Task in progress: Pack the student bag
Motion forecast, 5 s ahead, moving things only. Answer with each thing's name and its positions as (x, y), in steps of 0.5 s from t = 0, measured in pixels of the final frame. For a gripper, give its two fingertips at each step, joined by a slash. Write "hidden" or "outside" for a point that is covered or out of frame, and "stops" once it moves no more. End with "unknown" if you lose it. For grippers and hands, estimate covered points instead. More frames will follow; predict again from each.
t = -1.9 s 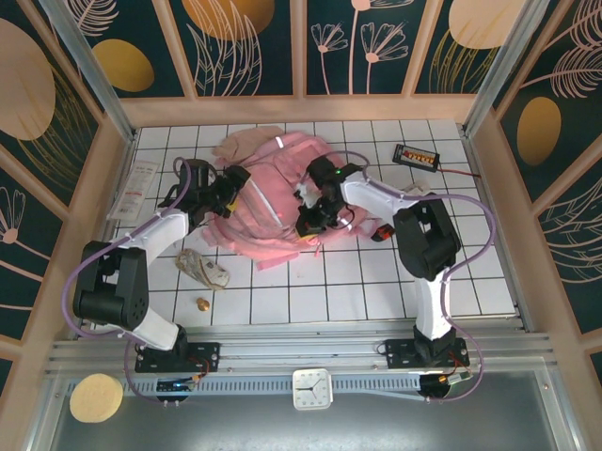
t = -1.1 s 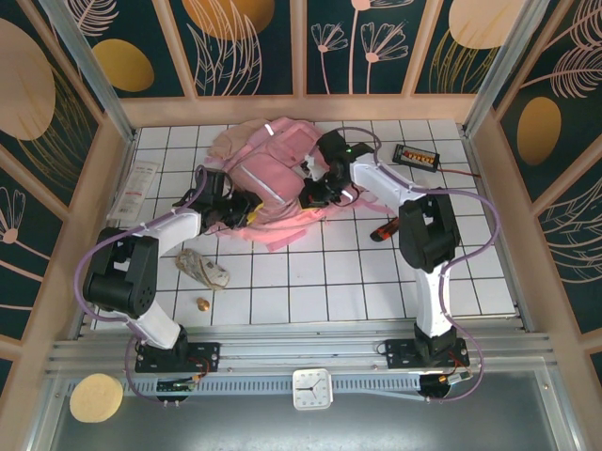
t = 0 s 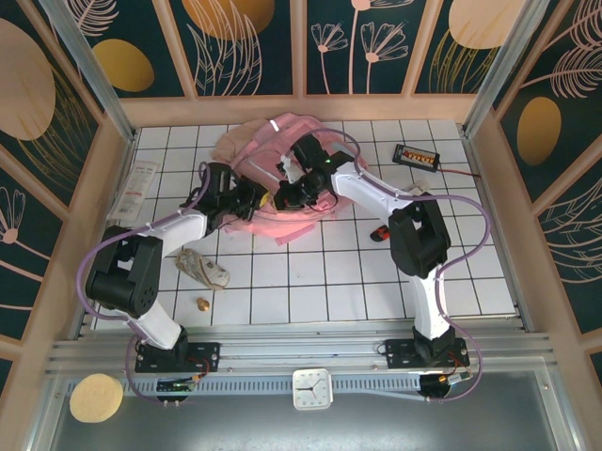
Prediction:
pink backpack: (288, 177) (286, 177) (287, 177) (290, 177) (298, 179) (304, 180) (304, 180) (304, 180) (307, 180) (310, 180) (305, 179)
robot's left gripper: (268, 194)/(268, 193) (255, 195)/(269, 170) (217, 193)/(234, 170) (228, 192)/(231, 187) (238, 193)/(239, 193) (248, 192)/(249, 191) (243, 195)/(251, 184) (239, 211)/(254, 190) (250, 199)/(251, 197) (275, 184)/(276, 183) (241, 189)/(256, 186)
robot's right gripper: (275, 210)/(276, 210) (280, 209)/(281, 209) (279, 207)/(280, 207) (282, 204)/(283, 204) (276, 206)/(277, 207) (253, 191)/(254, 192) (254, 187)/(254, 188) (261, 171)/(261, 171) (269, 161)/(270, 162) (267, 166)/(268, 166) (259, 172)/(260, 172)

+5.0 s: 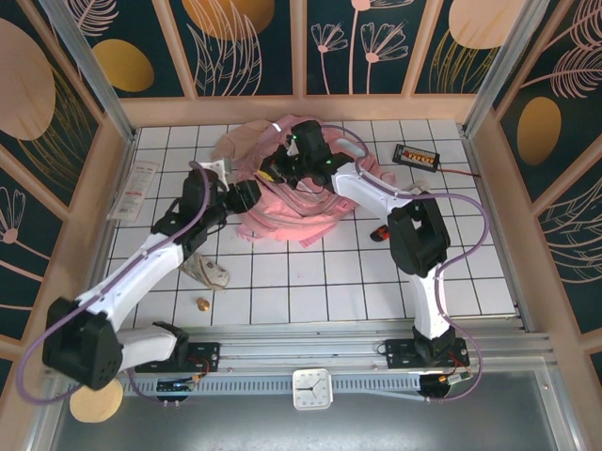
pink backpack: (305, 179) (316, 195) (315, 195) (315, 195) (315, 195) (313, 193) (311, 187) (313, 186) (314, 186) (298, 178) (290, 179)
beige cloth: (244, 144) (244, 144) (244, 144) (244, 144) (244, 144) (243, 143) (243, 142) (242, 144) (242, 144) (212, 152) (194, 157)
robot's left gripper: (243, 190)/(256, 186) (224, 183)/(245, 171) (245, 193)/(259, 181) (250, 185)/(270, 184) (269, 180)/(289, 190) (267, 183)/(287, 194) (263, 185)/(283, 200) (280, 175)/(303, 201) (294, 175)/(295, 176) (263, 160)/(264, 160) (278, 162)/(279, 162)
robot's right gripper: (259, 171)/(260, 172) (291, 175)/(291, 175) (283, 189)/(294, 194) (313, 202)/(334, 202) (331, 217)/(348, 228) (328, 209)/(341, 218) (335, 195)/(335, 195) (331, 168)/(331, 169) (329, 155)/(340, 166) (376, 136)/(396, 157) (308, 190)/(332, 209)

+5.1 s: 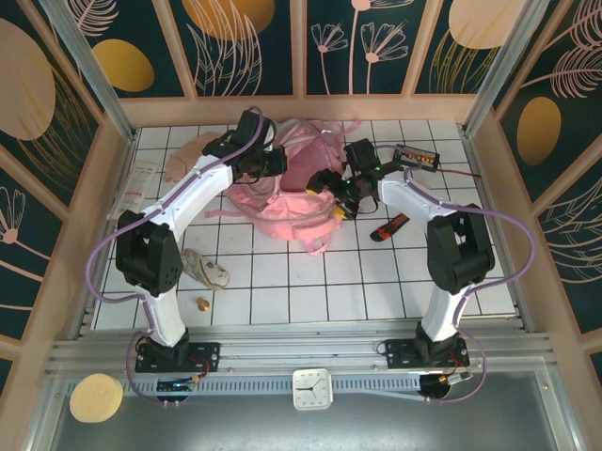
pink backpack: (291, 181) (294, 179) (285, 170) (283, 176) stops
beige cloth: (194, 157) (194, 157) (194, 157) (194, 157) (194, 157) (194, 157) (194, 157) (194, 148) (194, 126) (195, 103) (227, 112)
robot's left gripper: (280, 164)/(282, 164) (282, 156)/(283, 156) (254, 134)/(255, 133) (259, 147)/(260, 147) (257, 148)/(266, 147) (176, 149)/(201, 127) (128, 164)/(152, 142) (165, 161)/(186, 147) (179, 171)/(186, 166) (184, 162)/(185, 162) (219, 81)/(219, 80)
robot's right gripper: (310, 193)/(332, 211) (340, 209)/(341, 209) (344, 202)/(344, 203) (319, 170)/(344, 178) (299, 163)/(323, 158) (306, 148)/(328, 152) (302, 158)/(322, 166) (301, 168)/(320, 178) (301, 167)/(320, 178) (294, 162)/(313, 174) (306, 151)/(322, 167)

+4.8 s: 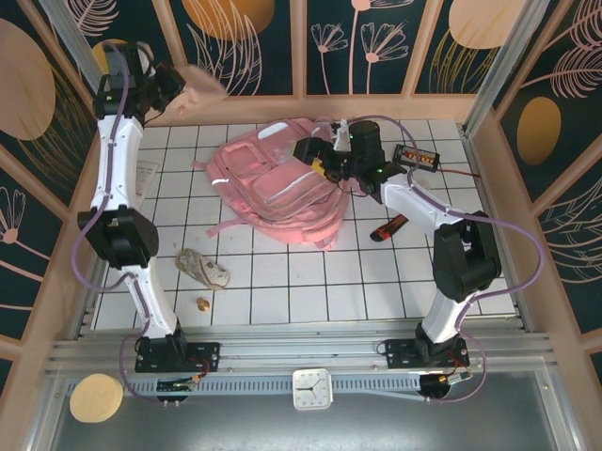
pink backpack: (281, 180) (281, 180) (281, 180) (281, 180) (281, 180) (281, 180) (283, 182) (286, 183) (289, 185) stops
beige cloth: (195, 90) (276, 145) (314, 166) (324, 165) (373, 154) (395, 171) (382, 178) (364, 182) (345, 185) hidden hidden
robot's left gripper: (180, 83)/(180, 82) (284, 152)/(284, 151) (301, 149)/(302, 149) (310, 160)/(310, 159) (282, 160)/(307, 151) (296, 197)/(322, 211) (299, 187)/(320, 200) (310, 189)/(311, 189) (308, 163)/(309, 164) (315, 167)/(315, 167) (308, 155)/(308, 156)
robot's right gripper: (293, 152)/(311, 165) (330, 167)/(344, 186) (331, 178)/(339, 201) (339, 159)/(342, 175) (375, 153)/(376, 154) (412, 166)/(413, 167) (407, 167)/(408, 169) (402, 169)/(403, 170) (359, 176)/(360, 177) (303, 173)/(303, 175) (303, 161)/(320, 182)

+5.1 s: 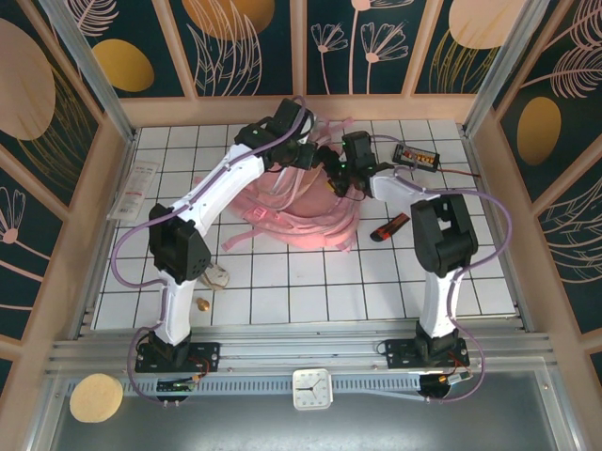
white printed plastic packet: (134, 191) (134, 191) (134, 191) (134, 191) (134, 191) (153, 202) (171, 213) (178, 218) (178, 218) (190, 216) (210, 218)
robot's left gripper: (304, 155)/(305, 155) (276, 160)/(304, 166) (154, 199)/(185, 188) (128, 190)/(156, 177) (123, 198)/(148, 183) (134, 206)/(156, 192) (178, 224)/(202, 210) (157, 224)/(176, 207) (162, 234)/(177, 223) (177, 225)/(177, 225) (202, 216)/(202, 216)
robot's right gripper: (307, 162)/(325, 183) (349, 156)/(372, 177) (325, 165)/(349, 183) (312, 159)/(336, 177) (307, 157)/(330, 177) (298, 140)/(321, 160) (255, 149)/(279, 165) (213, 195)/(236, 204) (221, 205)/(244, 215) (223, 202)/(245, 212) (231, 210)/(255, 219)

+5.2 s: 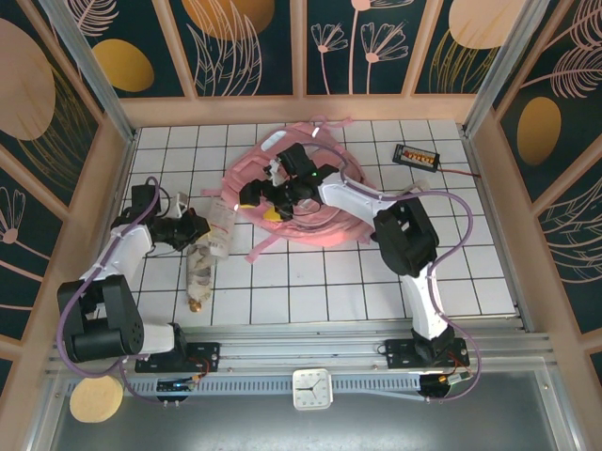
white printed plastic packet: (219, 226) (222, 223) (224, 225) (215, 213) (317, 182) (399, 196) (392, 195) (364, 197) hidden hidden hidden
robot's left gripper: (210, 230)/(210, 229) (216, 219)/(216, 219) (217, 223)/(217, 222) (184, 230)/(206, 215) (229, 185)/(260, 183) (321, 179)/(348, 195) (333, 191)/(335, 193) (326, 170)/(327, 171) (331, 177)/(332, 178) (317, 169)/(328, 172) (260, 198)/(287, 197)
robot's right gripper: (240, 207)/(263, 217) (225, 212)/(246, 227) (226, 216)/(232, 224) (222, 207)/(223, 208) (346, 165)/(347, 165) (407, 191)/(407, 192) (406, 190)/(406, 191) (362, 192)/(362, 192) (315, 173)/(320, 182) (337, 172)/(353, 189) (315, 204)/(335, 213)

